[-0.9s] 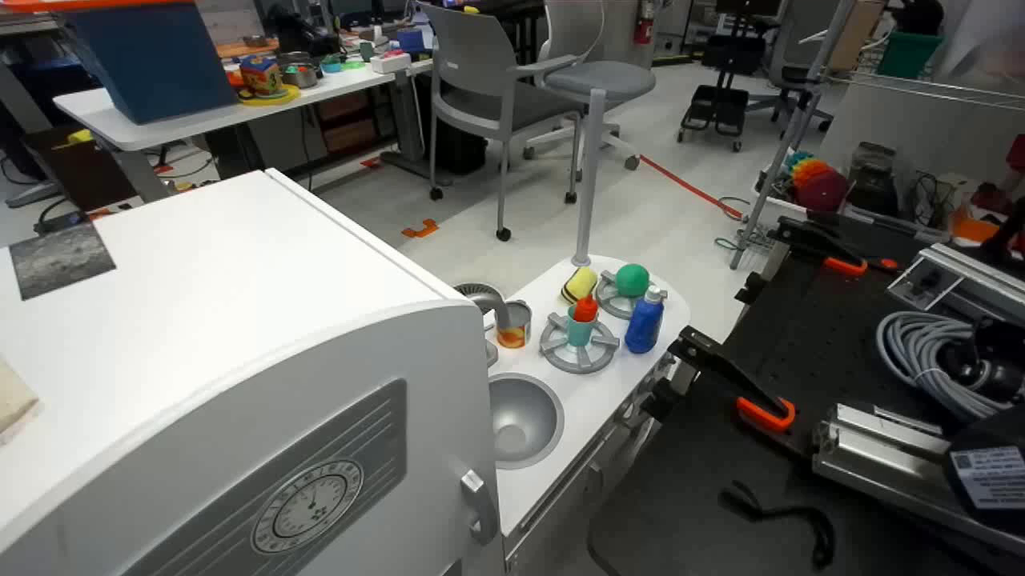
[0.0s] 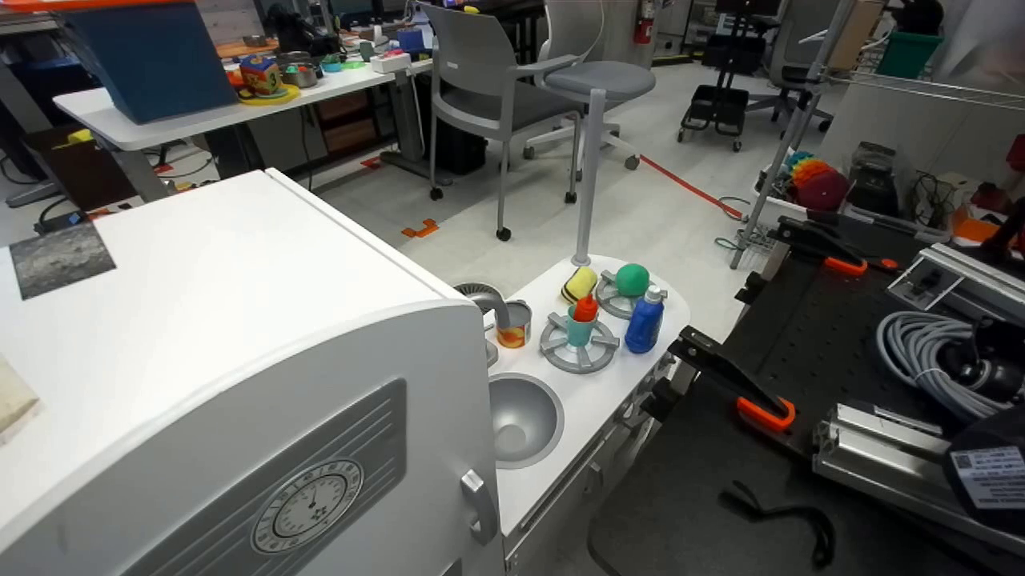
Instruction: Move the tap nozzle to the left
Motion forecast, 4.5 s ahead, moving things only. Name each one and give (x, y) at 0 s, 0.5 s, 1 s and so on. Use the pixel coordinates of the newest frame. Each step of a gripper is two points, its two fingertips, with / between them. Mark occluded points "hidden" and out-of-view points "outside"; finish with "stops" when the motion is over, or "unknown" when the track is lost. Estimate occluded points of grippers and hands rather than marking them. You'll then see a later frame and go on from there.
gripper: outside outside (637, 138)/(594, 171) (568, 223)/(540, 264) (528, 272)/(512, 319) (522, 296)/(511, 346) (513, 307)/(508, 358) (511, 312)/(510, 364) (501, 364)/(508, 423) (523, 363)/(519, 420)

